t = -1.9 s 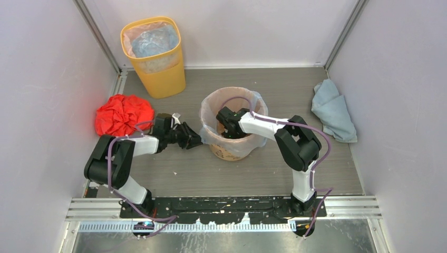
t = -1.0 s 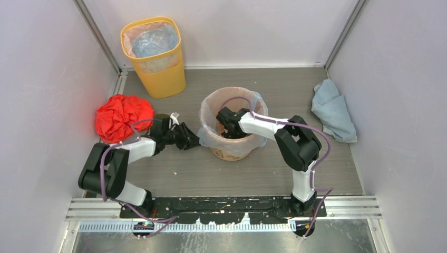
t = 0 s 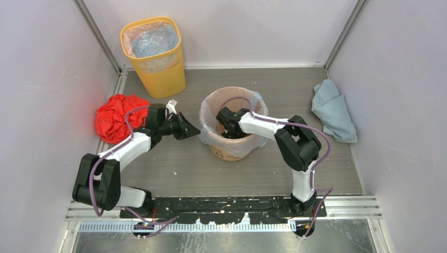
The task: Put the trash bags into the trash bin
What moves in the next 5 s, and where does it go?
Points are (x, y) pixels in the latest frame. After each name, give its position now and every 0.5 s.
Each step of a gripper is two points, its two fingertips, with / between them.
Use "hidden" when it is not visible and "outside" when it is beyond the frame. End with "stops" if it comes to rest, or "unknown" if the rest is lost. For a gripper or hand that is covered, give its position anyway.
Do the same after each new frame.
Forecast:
robot's left gripper: (199, 132)/(200, 132) (204, 135)/(205, 134) (205, 138)/(205, 137) (202, 135)/(203, 134) (196, 132)/(197, 131) (194, 123)/(196, 122) (193, 102)/(195, 101) (219, 107)/(222, 108) (225, 124)/(228, 125) (230, 126)/(234, 127) (235, 128)/(237, 128)
robot's right gripper: (235, 157)/(236, 157) (235, 157)/(236, 157) (235, 158)/(235, 158) (235, 158)/(235, 158) (236, 157)/(237, 157) (234, 149)/(235, 149) (238, 119)/(239, 119) (280, 106)/(284, 107) (284, 126)/(289, 127) (271, 137)/(274, 138) (268, 141)/(270, 142)

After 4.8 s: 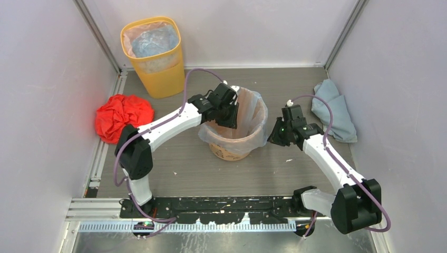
robot's left gripper: (233, 126)/(236, 127) (236, 130)/(237, 131) (238, 131)/(240, 132) (243, 137)/(243, 137) (242, 141)/(243, 142) (242, 145)/(243, 145) (245, 145)/(245, 145) (247, 145)/(247, 146) (247, 146)/(247, 146) (246, 146)/(247, 146) (243, 141)/(246, 141)
robot's right gripper: (268, 140)/(271, 141) (267, 143)/(270, 144) (267, 142)/(269, 143) (266, 140)/(270, 142) (265, 138)/(270, 140) (267, 140)/(268, 141) (267, 142)/(267, 142) (262, 146)/(262, 146) (258, 147)/(258, 147) (261, 144)/(268, 148) (272, 131)/(284, 136)

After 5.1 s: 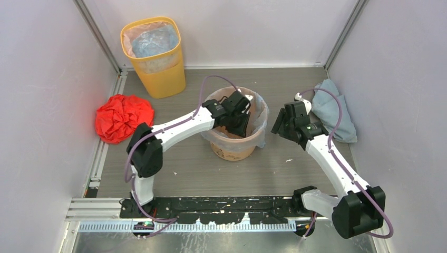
robot's left gripper: (242, 135)/(245, 136) (232, 109)/(237, 111) (178, 101)/(201, 105) (171, 104)/(194, 107) (175, 111)/(197, 114) (180, 117)/(202, 119) (184, 119)/(205, 120) (185, 119)/(206, 121) (183, 121)/(203, 122) (185, 126)/(205, 126) (185, 125)/(204, 125)
robot's right gripper: (275, 130)/(287, 135) (279, 106)/(287, 108) (250, 86)/(267, 90) (232, 82)/(246, 84) (231, 93)/(231, 93) (231, 123)/(231, 123) (234, 136)/(234, 136) (232, 141)/(232, 141) (231, 147)/(231, 147) (230, 151)/(230, 151) (229, 152)/(229, 152)

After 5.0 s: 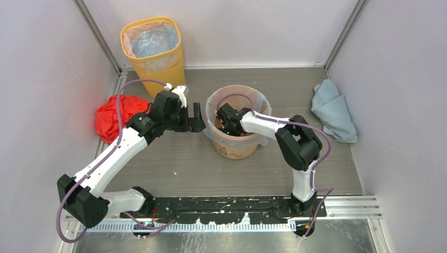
round orange bin: (238, 122) (238, 122) (238, 122) (238, 122) (238, 122) (238, 122) (238, 122) (235, 118) (232, 116) stops
translucent pale blue trash bag: (237, 117) (237, 117) (237, 117) (237, 117) (237, 117) (237, 117) (237, 117) (234, 114) (232, 112) stops
robot's left gripper: (185, 125)/(204, 125) (182, 121)/(202, 122) (181, 117)/(202, 117) (179, 108)/(200, 110) (188, 88)/(209, 92) (201, 83)/(220, 91) (204, 88)/(221, 96) (201, 91)/(219, 99) (200, 93)/(218, 101) (199, 92)/(216, 100) (195, 94)/(213, 102)
robot's right gripper: (229, 152)/(229, 152) (229, 152)/(229, 152) (231, 150)/(234, 150) (230, 138)/(240, 135) (239, 105)/(255, 101) (259, 88)/(276, 86) (255, 102)/(267, 100) (260, 102)/(262, 102) (255, 101)/(269, 99) (253, 108)/(262, 107) (257, 105)/(263, 105)

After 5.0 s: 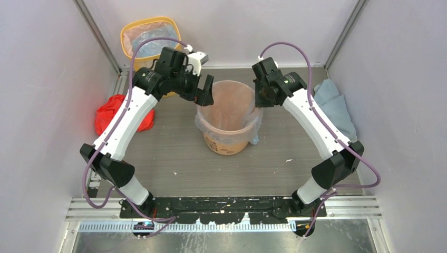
round orange bin: (229, 117) (227, 119) (226, 121) (225, 123) (225, 125) (224, 126) (224, 126) (225, 130) (223, 124) stops
translucent pale blue trash bag: (229, 113) (227, 114) (226, 116) (225, 118) (225, 120) (224, 122) (224, 122) (224, 126) (223, 121) stops
robot's right gripper: (258, 105)/(262, 105) (252, 110)/(265, 109) (256, 116)/(257, 116) (248, 115)/(266, 113) (256, 120)/(260, 120) (250, 112)/(260, 110) (252, 122)/(265, 120) (254, 120)/(256, 119) (247, 109)/(266, 105) (248, 120)/(264, 117) (252, 118)/(254, 118)

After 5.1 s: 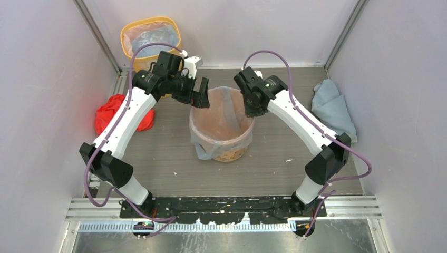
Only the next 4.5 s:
round orange bin: (222, 124) (235, 117) (234, 117) (229, 121) (226, 124) stops
translucent pale blue trash bag: (222, 122) (234, 116) (234, 117) (229, 123) (226, 126) (225, 127) (225, 125) (225, 124) stops
robot's right gripper: (253, 115)/(255, 115) (251, 103)/(269, 100) (251, 119)/(267, 117) (254, 116)/(256, 116) (247, 113)/(266, 110) (255, 119)/(258, 119) (251, 106)/(263, 103) (247, 119)/(261, 117) (252, 114)/(254, 113) (248, 108)/(267, 104)

